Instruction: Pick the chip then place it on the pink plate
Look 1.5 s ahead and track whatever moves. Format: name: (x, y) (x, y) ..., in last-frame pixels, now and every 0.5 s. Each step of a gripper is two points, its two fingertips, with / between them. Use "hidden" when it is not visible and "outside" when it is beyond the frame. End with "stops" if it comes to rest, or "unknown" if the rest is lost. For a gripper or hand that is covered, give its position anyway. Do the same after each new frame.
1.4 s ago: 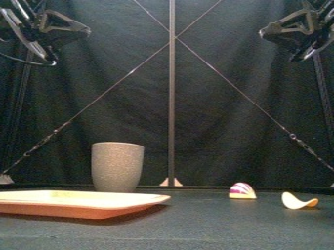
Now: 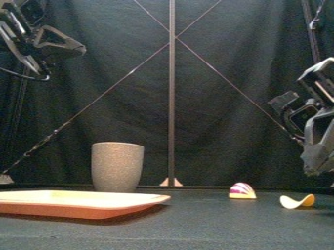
right gripper: (308, 173)/(316, 174) (292, 170)/(332, 197) (274, 173)/(317, 209) (262, 174)/(299, 206)

